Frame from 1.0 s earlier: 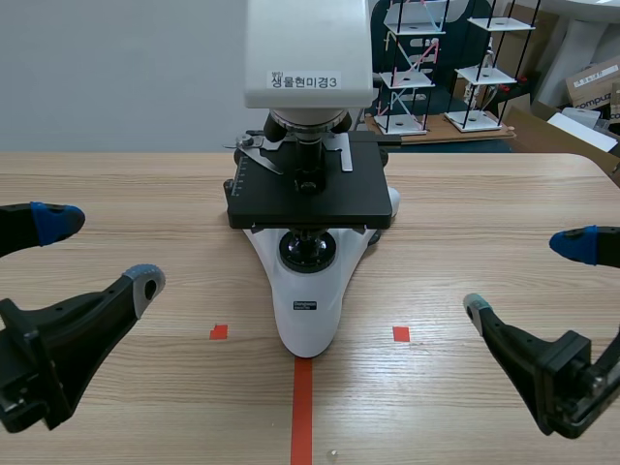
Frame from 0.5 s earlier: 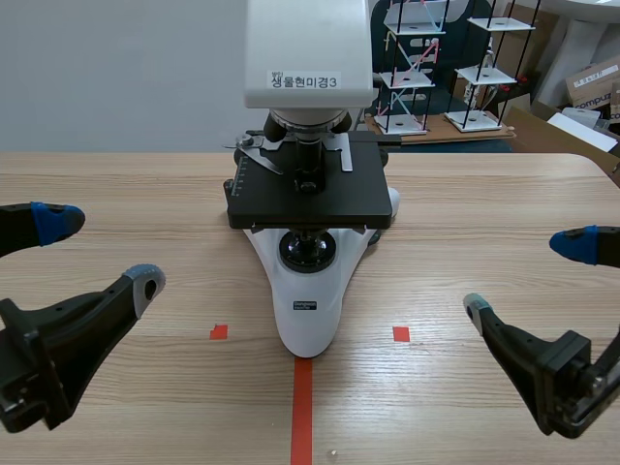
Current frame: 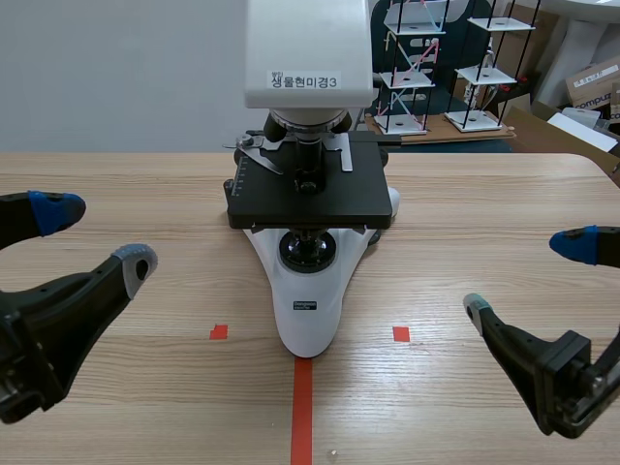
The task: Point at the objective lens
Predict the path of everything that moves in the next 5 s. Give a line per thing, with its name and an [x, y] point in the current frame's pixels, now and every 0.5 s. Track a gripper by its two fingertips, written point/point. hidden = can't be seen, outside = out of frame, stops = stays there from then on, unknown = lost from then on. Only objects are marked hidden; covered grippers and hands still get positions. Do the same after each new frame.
robot's left gripper: [92, 220]/[143, 256] [158, 199]/[162, 202] [211, 188]/[211, 188] [225, 190]/[225, 190] [233, 190]/[233, 190] [238, 185]/[238, 185] stops

